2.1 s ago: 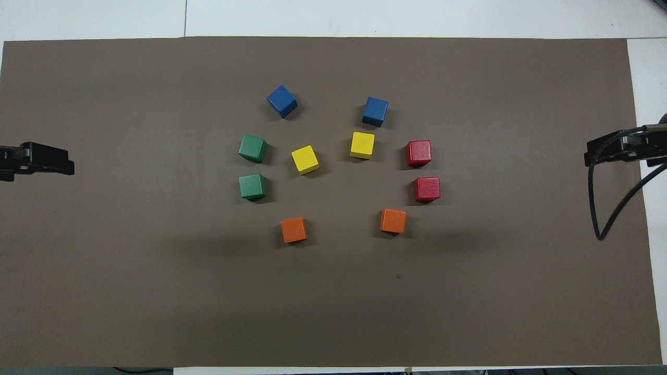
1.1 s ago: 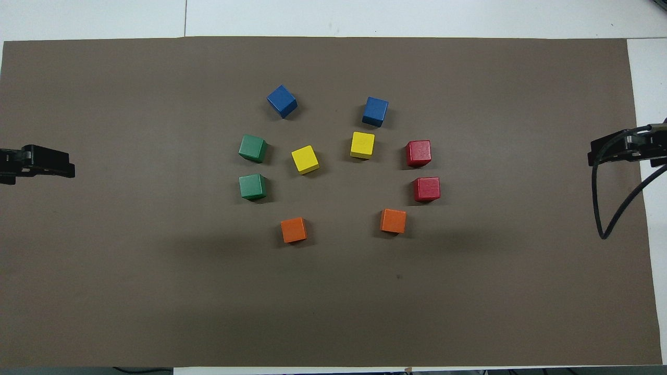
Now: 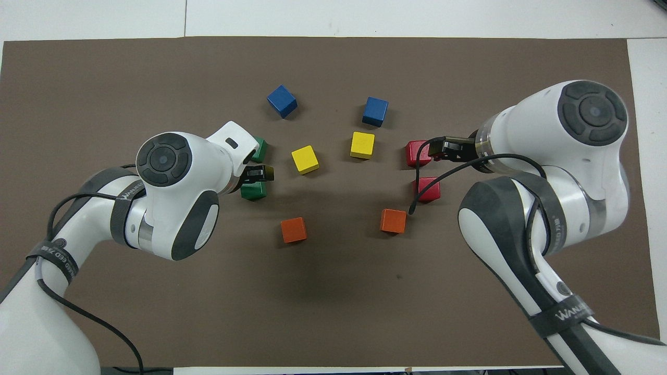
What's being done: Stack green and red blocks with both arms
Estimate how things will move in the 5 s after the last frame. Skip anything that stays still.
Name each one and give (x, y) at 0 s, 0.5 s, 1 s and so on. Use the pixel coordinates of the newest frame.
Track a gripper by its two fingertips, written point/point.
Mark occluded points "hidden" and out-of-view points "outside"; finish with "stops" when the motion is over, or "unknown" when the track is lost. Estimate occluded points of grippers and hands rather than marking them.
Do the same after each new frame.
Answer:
green block: (252, 186) (252, 186) (252, 186) (252, 186) (191, 176) (94, 188) (88, 191) stops
red block: (426, 189) (426, 189) (426, 189) (426, 189) (428, 185) (500, 149) (525, 157) (530, 164) (533, 166) (534, 172) (535, 176)
robot's left gripper: (261, 174)/(223, 177) (266, 174)/(230, 179) (265, 173)/(235, 179) (262, 176)/(242, 180) (206, 165)/(185, 169) (90, 180)/(69, 182) (102, 184)/(81, 186) (102, 184)/(82, 185) (90, 161)/(51, 161) (187, 118)/(147, 124) (251, 125)/(214, 125)
robot's right gripper: (485, 164)/(441, 156) (451, 169)/(413, 161) (443, 183)/(407, 176) (443, 190)/(408, 184) (437, 193)/(417, 190) (524, 151)/(501, 153) (538, 165)/(516, 168) (541, 170)/(520, 173) (544, 171)/(523, 174) (545, 178)/(524, 180) (545, 180)/(524, 183)

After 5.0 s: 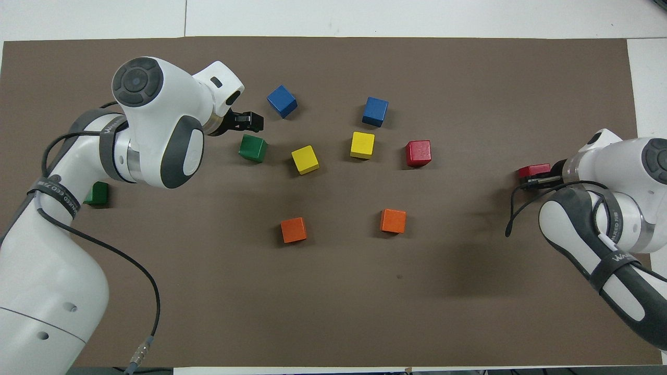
green block: (252, 148) (252, 148) (252, 148) (252, 148) (251, 149) (202, 135) (144, 142) (87, 167) (70, 181) (72, 185) (73, 186)
red block: (419, 153) (419, 153) (419, 153) (419, 153) (419, 153) (419, 153) (419, 153) (419, 153) (419, 153) (424, 152) (442, 148)
robot's left gripper: (253, 125)/(216, 125) (259, 129)/(223, 125) (270, 142)/(236, 136) (268, 147)/(236, 141) (260, 149)/(240, 145) (227, 130)/(206, 127) (131, 150)/(107, 149) (77, 174)/(53, 173) (80, 184)/(57, 183) (84, 186)/(62, 186) (84, 186)/(62, 187)
robot's right gripper: (545, 181)/(524, 183) (545, 183)/(524, 185) (550, 182)/(521, 185) (574, 166)/(534, 170) (528, 126)/(482, 128) (453, 134)/(412, 133) (445, 147)/(407, 145) (439, 157)/(403, 155) (440, 160)/(404, 158) (440, 158)/(412, 156) (462, 148)/(440, 147)

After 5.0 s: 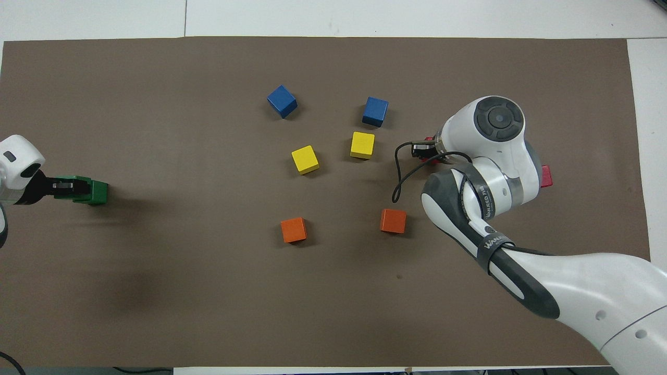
red block: (434, 149) (540, 131) (585, 136) (562, 160) (556, 167) (553, 168) (550, 171) stops
robot's left gripper: (84, 187)/(62, 187) (84, 186)/(62, 187) (89, 186)/(62, 187) (95, 187)/(57, 188) (76, 164)/(34, 164) (39, 161)/outside (34, 167)/outside (45, 164)/outside (66, 157)/(12, 162) (68, 166)/(14, 170) (67, 163)/(12, 166)
robot's right gripper: (456, 150)/(434, 149) (566, 134)/(540, 138) (587, 148)/(563, 153) (569, 169)/(546, 174) (565, 174)/(542, 177) (562, 172)/(540, 175) (560, 175)/(538, 178) stops

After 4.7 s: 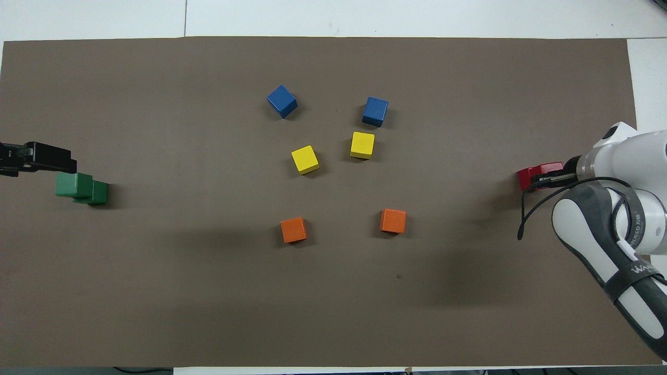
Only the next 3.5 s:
robot's left gripper: (69, 166)/(14, 170) (66, 162)/(11, 166) (65, 161)/(10, 166) (64, 161)/(9, 166) (56, 162)/(1, 167) (60, 161)/(5, 166) stops
robot's right gripper: (557, 179)/(535, 182) (557, 179)/(535, 182) (568, 174)/(530, 179) (569, 169)/(529, 173) (587, 157)/(539, 160) (628, 168)/(571, 170) (629, 165)/(572, 167) (630, 154)/(573, 157)

